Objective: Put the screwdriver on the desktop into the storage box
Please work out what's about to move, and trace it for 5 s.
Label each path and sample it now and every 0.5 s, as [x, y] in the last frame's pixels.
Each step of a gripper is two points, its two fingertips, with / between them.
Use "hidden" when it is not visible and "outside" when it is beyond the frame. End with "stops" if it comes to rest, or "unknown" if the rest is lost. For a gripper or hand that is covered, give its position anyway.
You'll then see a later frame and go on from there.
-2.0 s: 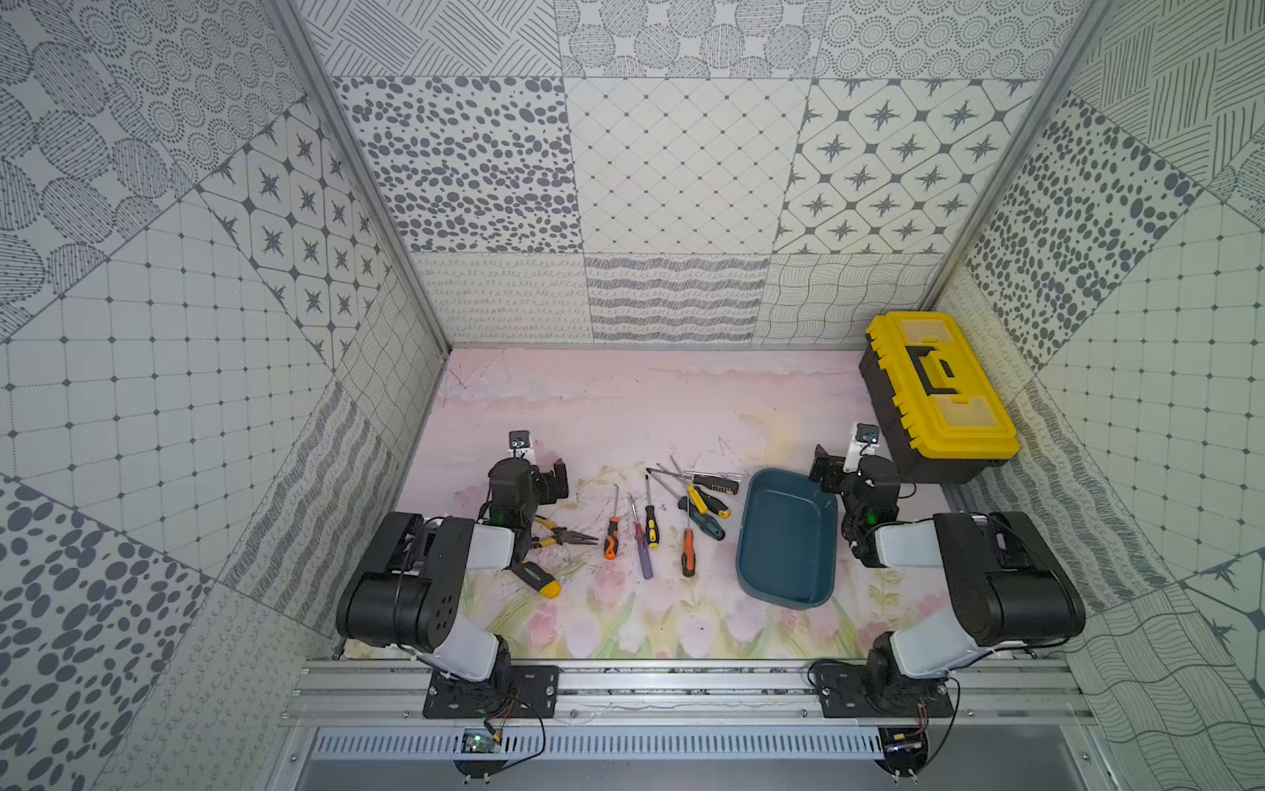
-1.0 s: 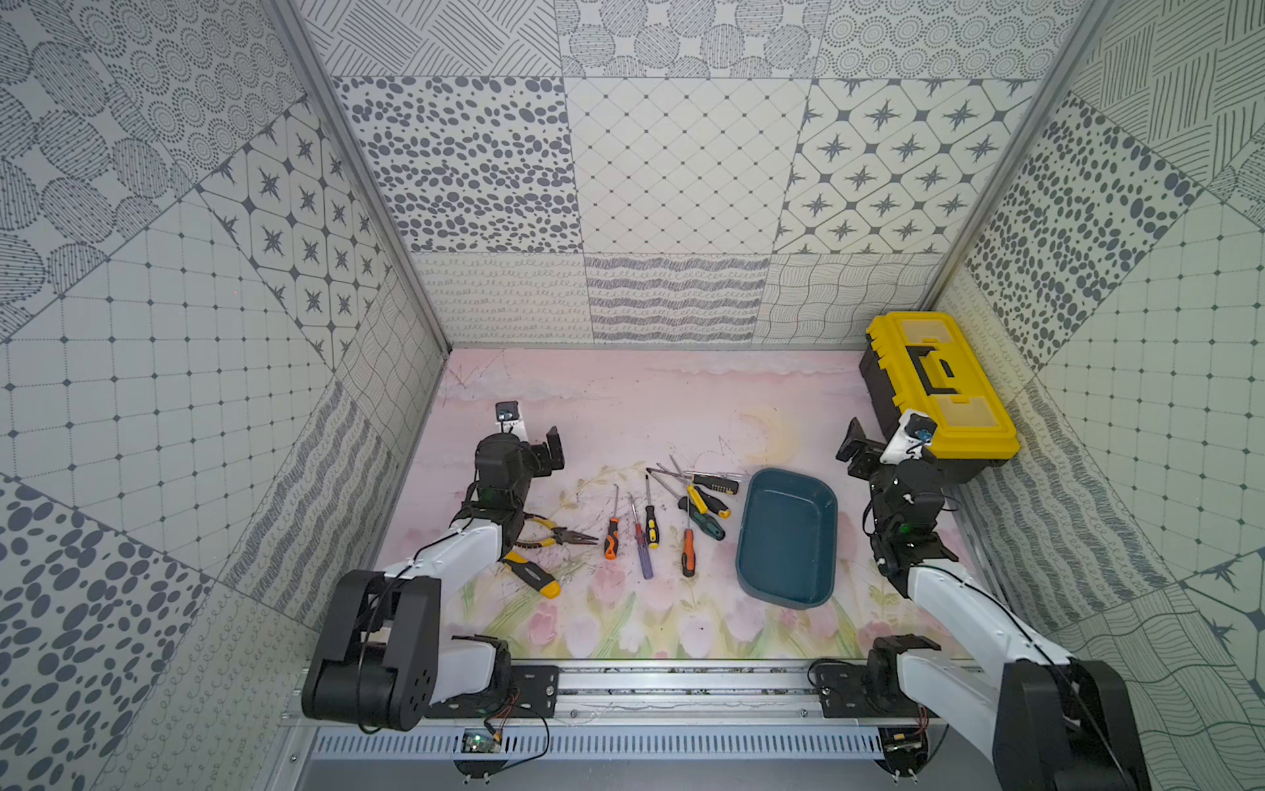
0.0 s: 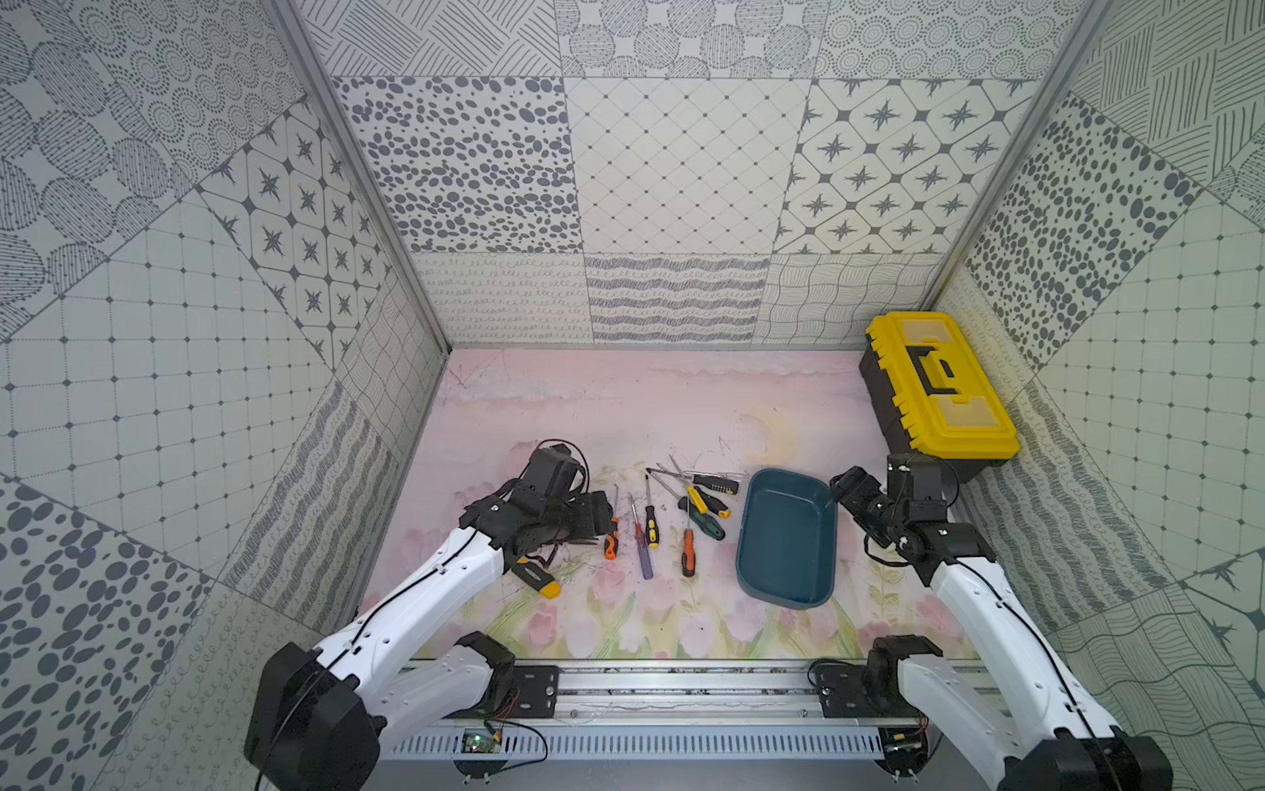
short orange and black screwdriver: [611, 530] [611, 530] [611, 530] [618, 532] [637, 534] [759, 542] [780, 548] [764, 549] [751, 544] stops
robot's left gripper: [570, 514]/[609, 508] [599, 545]/[627, 545] [605, 531]/[624, 534] [610, 528]/[618, 530] [634, 526]/[643, 527] [760, 530]/[770, 532] [778, 538]/[788, 541] [765, 525]/[781, 530] [670, 487]/[685, 485] [588, 506]/[603, 497] [583, 527]/[597, 518]
robot's right gripper: [833, 480]/[863, 510] [836, 486]/[865, 515] [839, 485]/[867, 513] [842, 487]/[868, 514] [839, 493]/[864, 517] [842, 494]/[868, 518] [848, 505]/[874, 530] [850, 508]/[877, 533] [772, 481]/[801, 488] [687, 478]/[704, 476] [676, 481]/[692, 478]

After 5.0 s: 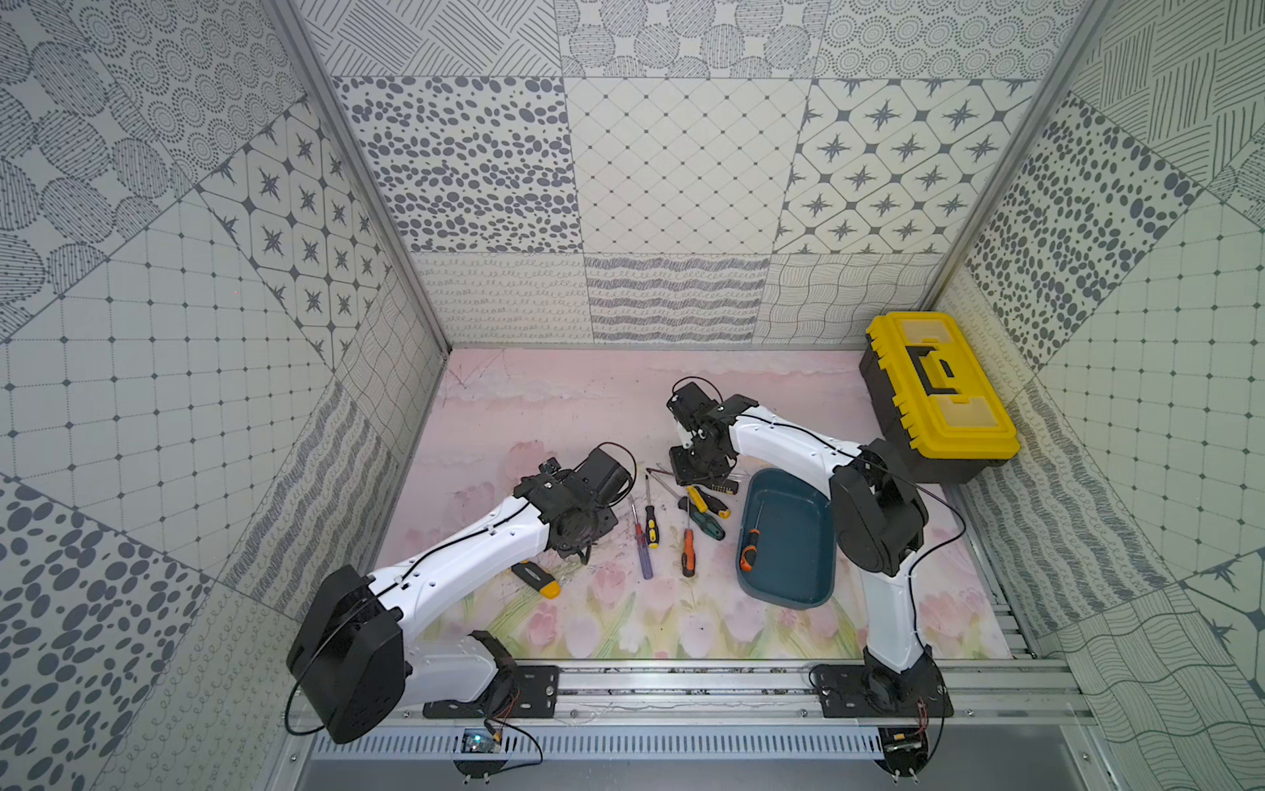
yellow screwdriver: [692, 490] [692, 490] [693, 490] [695, 489] [696, 485] [712, 483] [793, 524] [780, 542] stops
long orange and black screwdriver: [688, 544] [688, 544] [688, 544] [688, 544] [684, 544] [686, 544] [686, 544] [686, 544] [686, 544] [686, 542] [709, 530]
robot's left gripper: [583, 528]/[597, 519] [582, 534]/[597, 524] [582, 534]/[596, 524] [582, 534]/[596, 524] [582, 534]/[596, 524] [589, 536]/[607, 528] [650, 537]/[672, 535] [668, 544]/[692, 545] [678, 539]/[701, 541] [682, 538]/[691, 540] [709, 518]/[719, 520]
robot's right gripper: [676, 482]/[691, 480] [679, 487]/[694, 483] [681, 487]/[693, 481] [686, 491]/[696, 485] [687, 484]/[694, 480] [702, 462]/[709, 461] [790, 526]/[799, 529] [766, 538]/[784, 546] [787, 523]/[807, 533] [794, 526]/[812, 536] [810, 522]/[829, 532]

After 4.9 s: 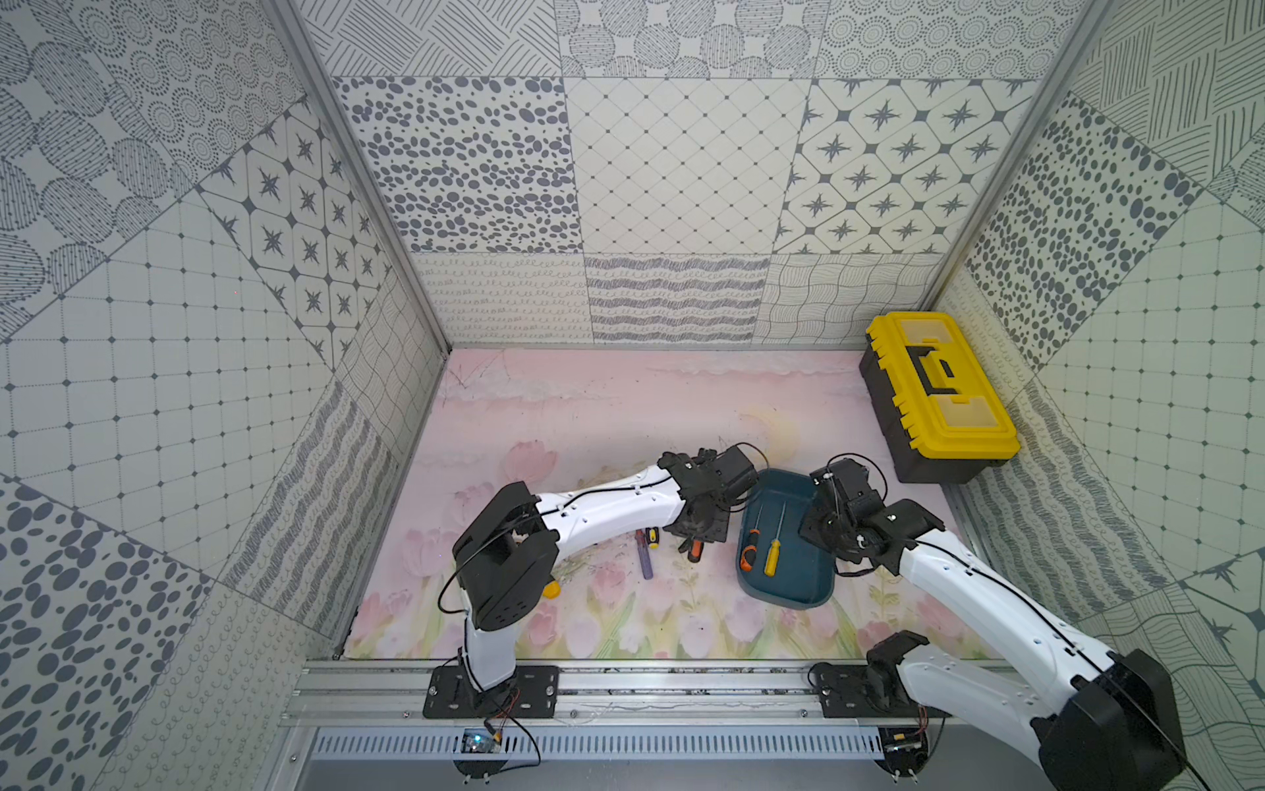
long orange and black screwdriver: [700, 530] [773, 534] [766, 546] stops
blue and red screwdriver: [642, 546] [642, 546] hidden [642, 546] [642, 546] [642, 546] [642, 546] [630, 554] [703, 547] [779, 542] [780, 554]
robot's left gripper: [697, 523]/[706, 525] [772, 523]/[781, 526] [764, 538]/[782, 545] [756, 502]/[778, 508] [637, 522]/[658, 519] [623, 559]/[650, 555] [638, 561]/[652, 559] [625, 565]/[633, 564] [721, 550]/[731, 553] [796, 549]/[805, 552] [774, 562]/[785, 565]
robot's right gripper: [805, 524]/[823, 534] [846, 525]/[866, 537] [852, 538]/[873, 551] [847, 536]/[867, 547] [791, 512]/[809, 519] [787, 514]/[804, 520] [787, 514]/[804, 520] [787, 514]/[804, 520] [829, 511]/[847, 522] [862, 535]/[881, 548] [862, 536]/[883, 550]

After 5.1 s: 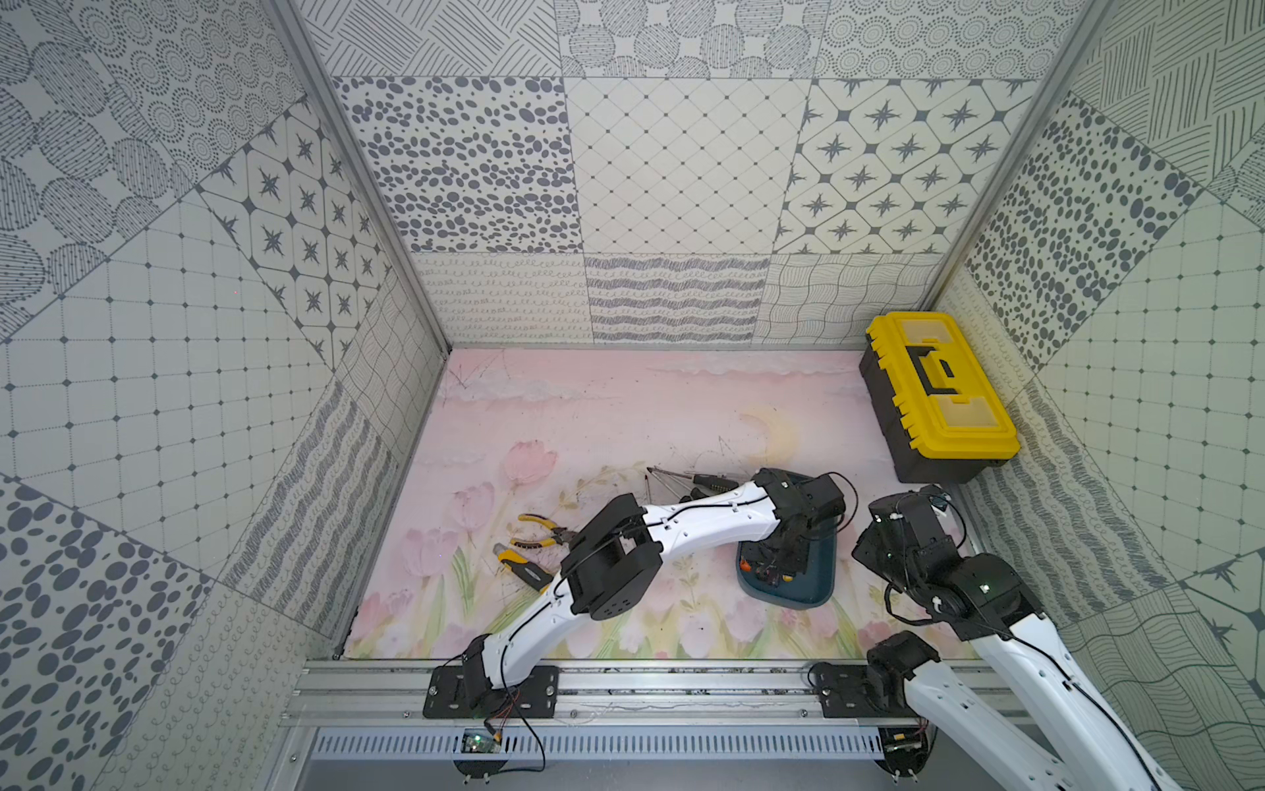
small black and yellow screwdriver: [650, 518] hidden [650, 518] [650, 518] [651, 518] [655, 518] [679, 520] [765, 550] [785, 562] stops
robot's left gripper: [769, 562]/[785, 567] [760, 528]/[787, 532] [679, 508]/[704, 503] [645, 518]/[675, 511] [639, 525]/[659, 522] [649, 517]/[657, 516] [667, 513]/[675, 512] [765, 535]/[774, 536] [776, 543]/[796, 546] [703, 490]/[723, 486] [602, 517]/[620, 505]
robot's right gripper: [862, 536]/[883, 550] [840, 546]/[865, 561] [821, 551]/[841, 561] [824, 532]/[846, 543] [827, 516]/[848, 527] [826, 517]/[847, 527] [828, 516]/[849, 526] [858, 513]/[878, 525] [866, 520]/[887, 533] [803, 496]/[823, 502] [694, 502]/[711, 497]

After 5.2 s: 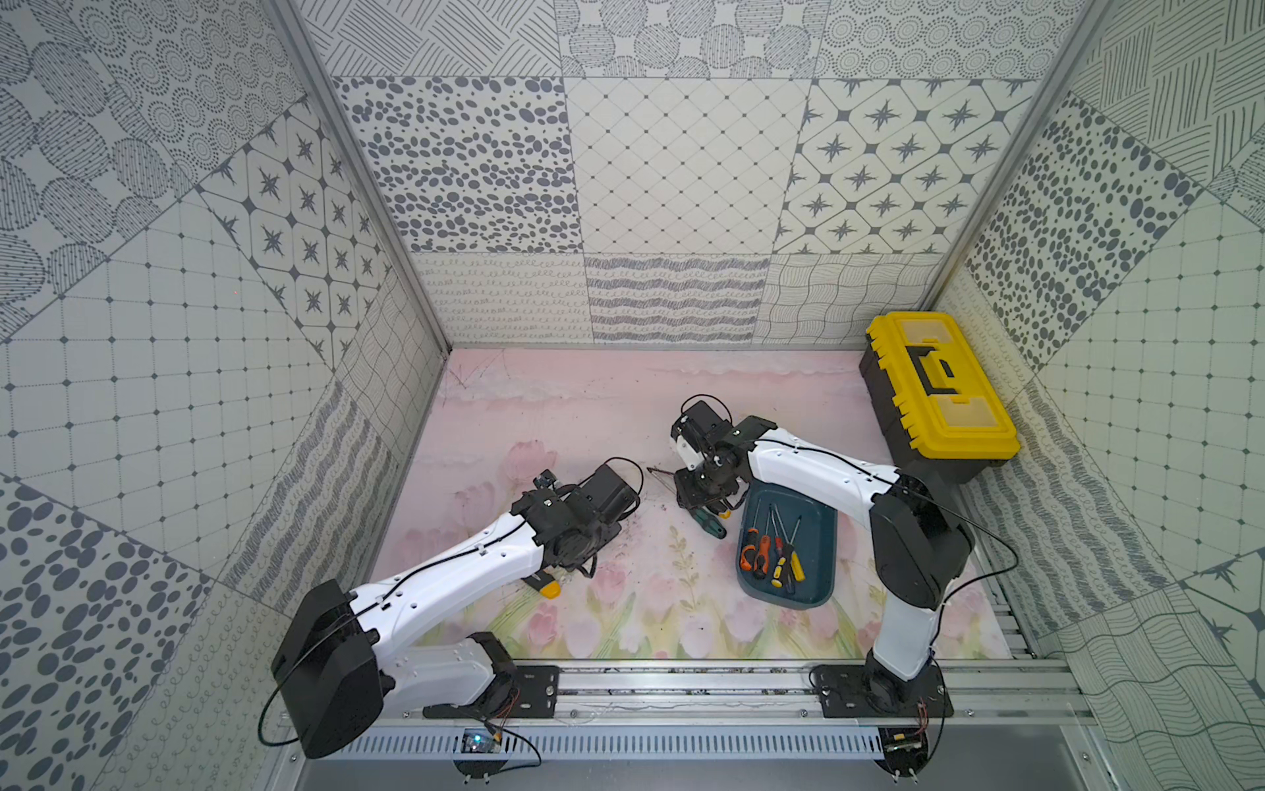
green and black screwdriver: [696, 512] [696, 512] [698, 505] [700, 498] [748, 523] [803, 554] stops
black screwdriver with yellow cap: [702, 498] [702, 498] [702, 498] [702, 498] [702, 498] [702, 498] [702, 498] [700, 500] [698, 504] [677, 515] [731, 509]
robot's left gripper: [585, 536]/[602, 522] [577, 540]/[593, 524] [578, 541]/[593, 525] [578, 538]/[592, 523] [597, 522]/[613, 509] [648, 523]/[665, 511] [682, 506]/[701, 494] [688, 504]/[706, 493] [691, 502]/[699, 497] [672, 511]/[680, 506] [731, 512]/[742, 510]
robot's right gripper: [677, 503]/[695, 497] [681, 511]/[696, 503] [676, 514]/[689, 505] [672, 512]/[684, 505] [760, 484]/[774, 487] [795, 546]/[815, 555] [800, 519]/[823, 529] [801, 519]/[824, 528] [801, 520]/[823, 529] [801, 520]/[823, 529] [826, 517]/[848, 529]

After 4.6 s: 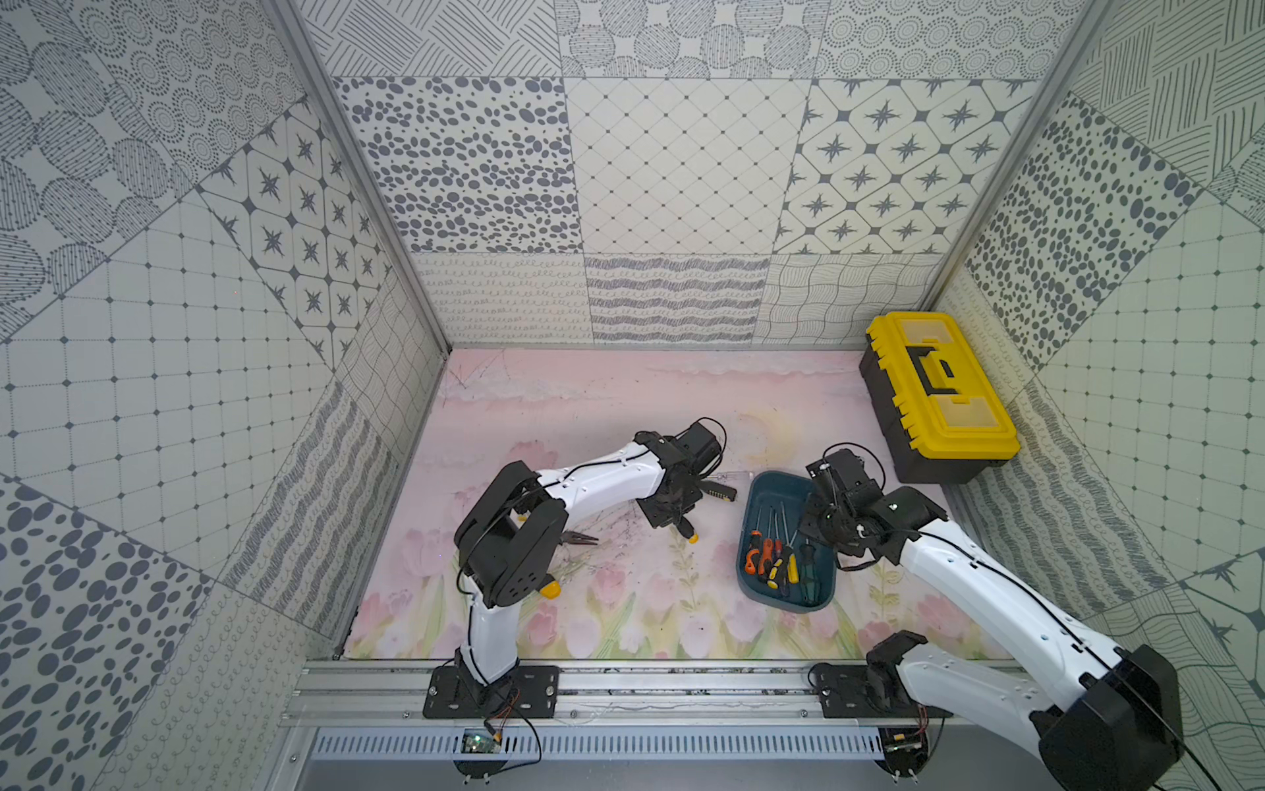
black screwdriver with yellow cap: [674, 516] [739, 508] [800, 556] [797, 568] stops
robot's left gripper: [670, 512]/[678, 507] [747, 514]/[758, 513] [807, 545]/[818, 548] [795, 541]/[819, 550] [704, 485]/[729, 482] [597, 509]/[618, 495] [574, 515]/[591, 497] stops
robot's right gripper: [802, 521]/[824, 530] [834, 519]/[856, 531] [865, 538]/[887, 553] [869, 537]/[892, 552] [782, 498]/[806, 500] [696, 487]/[716, 475] [686, 488]/[702, 476] [686, 492]/[699, 480] stops

